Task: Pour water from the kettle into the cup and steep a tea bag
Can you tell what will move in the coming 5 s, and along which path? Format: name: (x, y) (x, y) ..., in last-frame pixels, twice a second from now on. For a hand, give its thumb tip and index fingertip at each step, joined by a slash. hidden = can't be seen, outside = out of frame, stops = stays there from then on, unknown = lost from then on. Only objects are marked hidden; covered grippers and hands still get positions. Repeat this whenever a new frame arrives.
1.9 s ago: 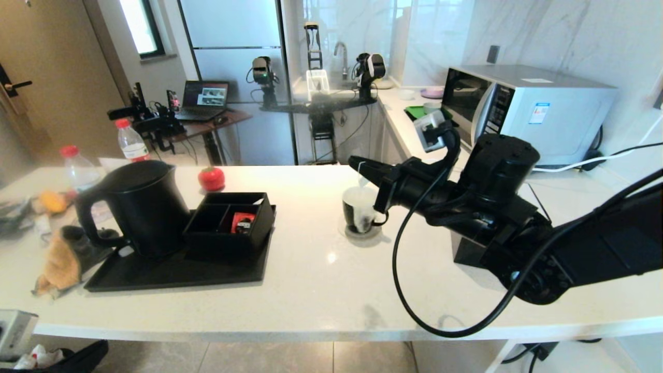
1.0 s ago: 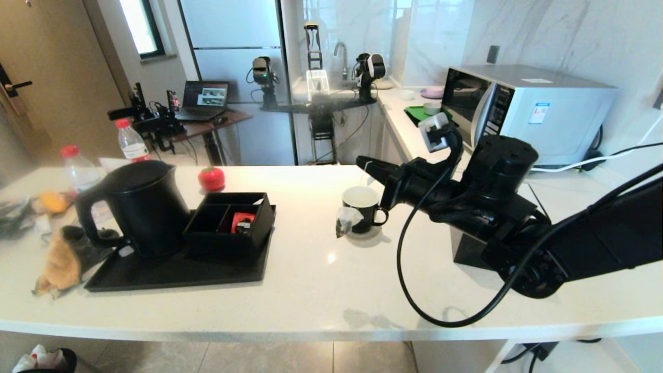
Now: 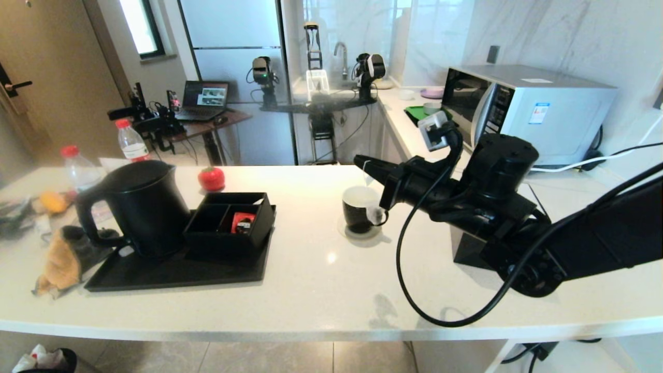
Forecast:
white tea bag: (375, 214) (354, 217) (347, 210) (358, 181) (359, 173) (359, 169) (362, 163) (361, 158) (362, 173) (366, 187) (366, 196)
robot's right gripper: (371, 164) (370, 162) (371, 150) (377, 119) (380, 115) (380, 115) (378, 106) (378, 99) (376, 123) (375, 149) (374, 159)

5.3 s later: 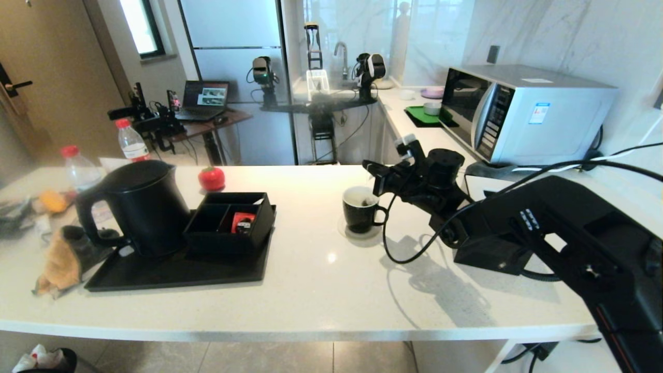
white tea bag: (366, 201) hidden (366, 202) (365, 182) (364, 199) hidden (362, 197) (366, 190) (366, 194) hidden hidden
robot's right gripper: (373, 164) (373, 176) (375, 167) (373, 139) (372, 165) (370, 178) (372, 155) (372, 144) (372, 153) (375, 177) (375, 181)

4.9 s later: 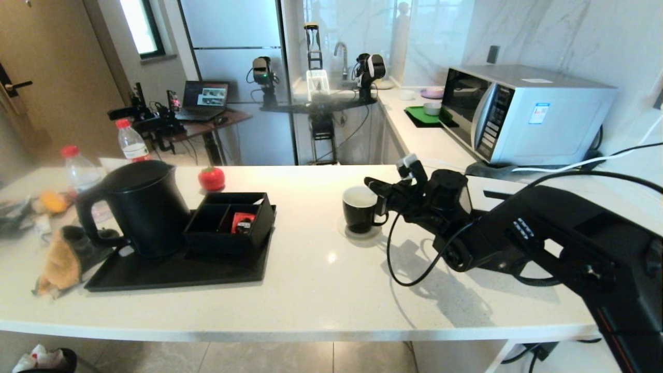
white tea bag: hidden hidden hidden hidden (367, 201) (370, 198) (373, 195) (374, 193) stops
white paper cup: hidden hidden hidden hidden (146, 50) (114, 59) (81, 69) (65, 75) (68, 79) (88, 74) (100, 68)
hand on the left: outside outside outside outside (143, 47)/(146, 52) (111, 56)/(115, 61) (79, 65)/(84, 71) (63, 70)/(70, 76) (66, 72)/(77, 77) (87, 66)/(98, 70) (98, 62)/(109, 65)
hand on the right: outside outside outside outside (145, 42)/(140, 45) (112, 49)/(107, 53) (79, 55)/(74, 60) (61, 61)/(57, 66) (62, 64)/(59, 69) (81, 58)/(90, 61) (90, 56)/(102, 57)
robot's right gripper: (375, 181) (375, 181) (375, 180) (376, 173) (377, 158) (379, 149) (385, 150) (394, 148) (391, 148) (390, 152) (395, 153)

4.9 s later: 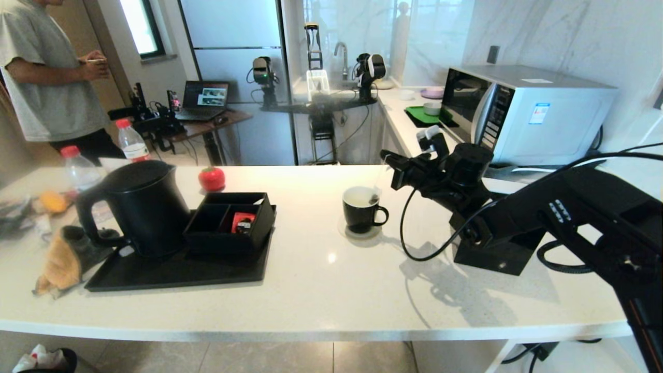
white tea bag: (374, 197) (393, 185) (413, 170) (447, 156) (473, 158) (490, 165) (507, 172) (527, 181) (519, 191) (514, 191) (504, 195)
white paper cup: (97, 68) (106, 68) (110, 75) (105, 95) (97, 141) (100, 159) stops
hand on the left: (95, 62)/(107, 65) (106, 62)/(116, 65) (112, 70)/(122, 72) (107, 89)/(119, 91) (94, 137)/(108, 140) (91, 155)/(103, 158) (81, 152)/(91, 157) (81, 154)/(91, 160) (117, 155)/(126, 160) (132, 151)/(142, 156) (155, 155)/(167, 159)
hand on the right: (88, 56)/(99, 57) (96, 56)/(107, 56) (101, 65)/(112, 63) (91, 84)/(102, 83) (99, 129)/(109, 131) (105, 145)/(116, 148) (110, 148)/(120, 151) (112, 149)/(121, 153) outside outside (108, 124)/(117, 124)
robot's right gripper: (394, 154) (402, 145) (427, 121) (466, 103) (500, 104) (518, 113) (540, 115) (551, 128) (551, 149) (543, 141) (535, 163)

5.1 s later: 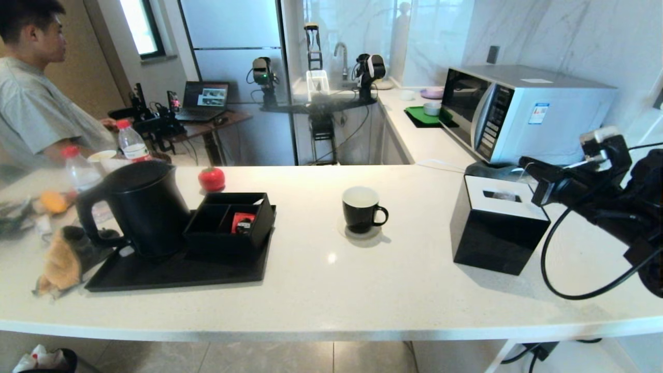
hand on the left: (159, 155)/(170, 160) (103, 79)/(107, 76) (105, 84)/(111, 80) (111, 89)/(116, 86) (110, 91)/(114, 87) (109, 93)/(114, 88) (118, 106)/(125, 105) (122, 143)/(132, 147) (110, 158)/(120, 163) (135, 146)/(145, 150) (174, 126)/(183, 131)
hand on the right: (108, 124)/(117, 124) (94, 90)/(102, 84) (96, 92)/(103, 86) (101, 93)/(109, 87) (102, 92)/(110, 86) (103, 92)/(111, 87) (112, 108)/(120, 106) outside outside outside (50, 87)/(41, 88)
robot's right gripper: (534, 165) (528, 174) (526, 178) (543, 175) (553, 176) (534, 165) (519, 164) (522, 164) (524, 157) (536, 152) (552, 150)

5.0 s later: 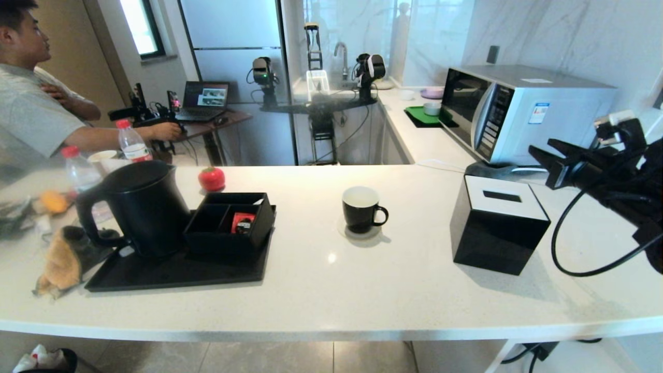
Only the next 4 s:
hand on the left: (174, 126)/(183, 131) (173, 105)/(181, 105) (181, 131)/(192, 135) (180, 134)/(191, 138) (180, 132)/(191, 137) (182, 132)/(192, 138) (188, 131)/(197, 138) stops
hand on the right: (50, 87)/(41, 88) (82, 92)/(92, 91) (123, 112)/(133, 115) (123, 115)/(133, 118) stops
robot's right gripper: (552, 150) (628, 154) outside outside outside outside outside outside outside

